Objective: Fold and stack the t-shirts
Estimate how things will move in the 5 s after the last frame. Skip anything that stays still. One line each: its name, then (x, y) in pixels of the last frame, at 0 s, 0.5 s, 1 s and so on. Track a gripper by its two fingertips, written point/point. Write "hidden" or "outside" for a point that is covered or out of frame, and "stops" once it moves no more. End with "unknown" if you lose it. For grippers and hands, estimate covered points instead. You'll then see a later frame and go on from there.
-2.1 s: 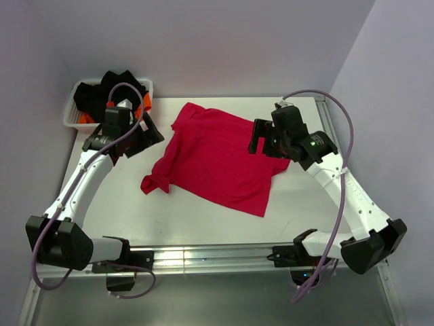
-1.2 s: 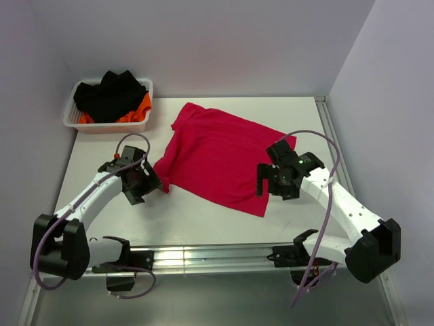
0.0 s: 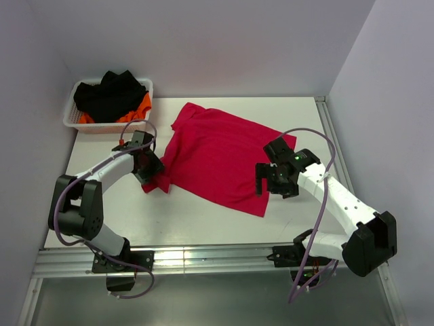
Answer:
red t-shirt: (218, 157) (218, 157) (218, 157) (218, 157) (218, 157) (218, 157) (204, 145) (206, 158) (209, 182) (213, 175) (216, 169)
robot's left gripper: (151, 181)/(162, 172) (156, 173)/(156, 173) (154, 168)/(154, 168) (154, 169)/(154, 169) (152, 169)/(152, 169) (149, 171)/(149, 171) (126, 128)/(126, 128) (78, 93)/(78, 93) (110, 66)/(110, 66) (151, 102)/(168, 89) (150, 108)/(168, 94)
robot's right gripper: (259, 195)/(282, 196) (258, 193)/(282, 194) (255, 215)/(279, 219) (250, 219)/(271, 224) (252, 212)/(268, 216) (260, 213)/(260, 213) (261, 145)/(261, 145) (321, 137)/(321, 137) (294, 106)/(294, 106) (285, 125)/(290, 127) (289, 111)/(308, 120)

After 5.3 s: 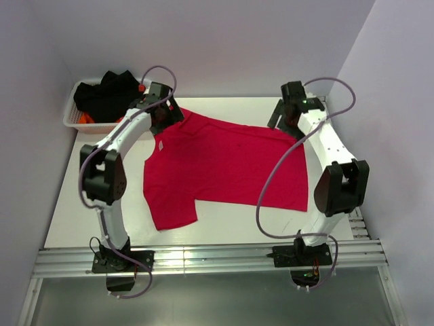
robot's left gripper: (163, 130)/(180, 121) (177, 121)/(190, 114) (172, 127)/(183, 120) (175, 126)/(185, 119) (176, 127)/(186, 121) (168, 135)/(180, 129) (149, 172)/(163, 164) (150, 204)/(163, 197) (152, 223)/(164, 215) (161, 219)/(161, 219) (161, 217)/(161, 217)
robot's right gripper: (275, 129)/(296, 139) (266, 136)/(286, 144) (274, 134)/(293, 143) (277, 136)/(297, 145) (277, 137)/(297, 146) (275, 141)/(294, 151) (281, 145)/(302, 157) (281, 159)/(303, 171) (281, 168)/(303, 180) (276, 189)/(296, 203) (283, 201)/(297, 218)

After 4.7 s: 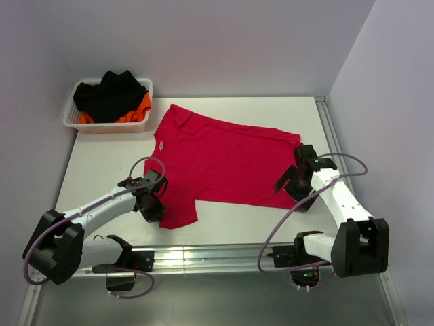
red t-shirt: (218, 165) (218, 165) (219, 164) (223, 158) (221, 156) (207, 187) (210, 191) (217, 176) (219, 172) stops
robot's left gripper: (161, 219)/(161, 219) (162, 215)/(162, 215) (162, 214)/(162, 214) (161, 195)/(161, 195) (135, 145)/(135, 145) (47, 130)/(47, 130) (150, 81)/(150, 81) (163, 100)/(177, 91) (161, 95)/(177, 82) (172, 117)/(187, 105) (183, 128)/(196, 115)
robot's right gripper: (277, 194)/(295, 209) (284, 199)/(297, 216) (292, 205)/(296, 210) (294, 203)/(294, 203) (310, 146)/(310, 146) (343, 147)/(343, 147) (321, 128)/(321, 128) (286, 123)/(303, 132) (284, 105)/(302, 116) (219, 119)/(238, 127) (252, 146)/(273, 155)

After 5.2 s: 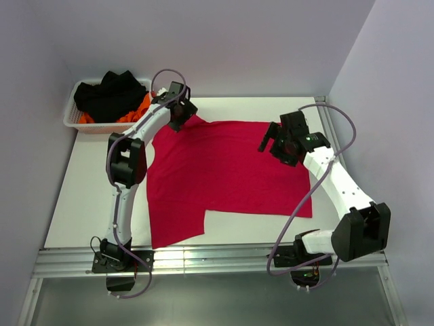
robot's left gripper: (182, 128)/(194, 115) (184, 130)/(194, 117) (185, 130)/(194, 118) (186, 128)/(192, 120) (191, 118)/(191, 118) (207, 105)/(213, 91) (187, 75)/(196, 62) (181, 98)/(183, 96) (191, 111)/(191, 111) (194, 112)/(194, 112) (186, 105)/(186, 105)
robot's right gripper: (260, 149)/(281, 160) (267, 157)/(288, 167) (271, 162)/(292, 173) (273, 168)/(294, 179) (274, 170)/(295, 180) (275, 177)/(297, 187) (273, 182)/(295, 192) (268, 174)/(289, 185) (275, 177)/(296, 188) (277, 181)/(298, 191) (276, 182)/(298, 192)

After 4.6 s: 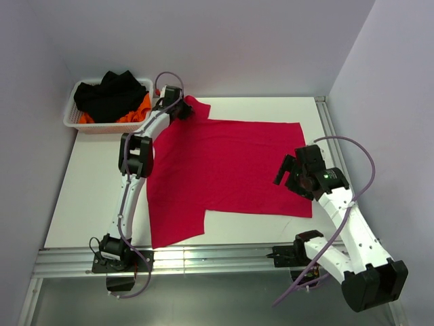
robot's left gripper: (192, 111)/(193, 111) (186, 105)/(186, 105) (180, 103)/(187, 91) (160, 77)/(172, 64) (119, 49)/(132, 33) (151, 102)/(165, 89) (156, 177)/(178, 169) (144, 239)/(165, 229) (153, 251)/(171, 238) (154, 248)/(167, 236) (163, 240)/(164, 240)
robot's right gripper: (277, 182)/(298, 192) (276, 182)/(298, 192) (277, 182)/(300, 192) (276, 182)/(298, 192) (273, 156)/(295, 166) (277, 158)/(299, 168) (279, 173)/(301, 185) (284, 184)/(303, 199) (280, 185)/(300, 200) stops

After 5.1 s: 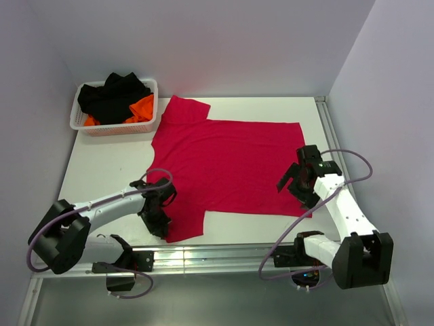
red t-shirt: (220, 168) (222, 166) (222, 165) (222, 165) (222, 165) (223, 162) (225, 156) (227, 149) stops
robot's left gripper: (164, 236)/(165, 236) (169, 214)/(170, 214) (170, 207)/(170, 207) (166, 209)/(166, 208) (165, 208)/(166, 208) (161, 202)/(161, 202) (162, 179)/(163, 178) (163, 142)/(180, 133) (154, 136)/(172, 124) (187, 162)/(197, 157) (193, 161)/(200, 157)
robot's right gripper: (280, 191)/(300, 206) (296, 198)/(309, 218) (299, 208)/(308, 225) (300, 212)/(306, 226) (302, 212)/(302, 212) (308, 207)/(308, 207) (312, 189)/(312, 189) (301, 154)/(311, 168) (299, 135)/(313, 151) (293, 153)/(310, 169) (296, 158)/(314, 174)

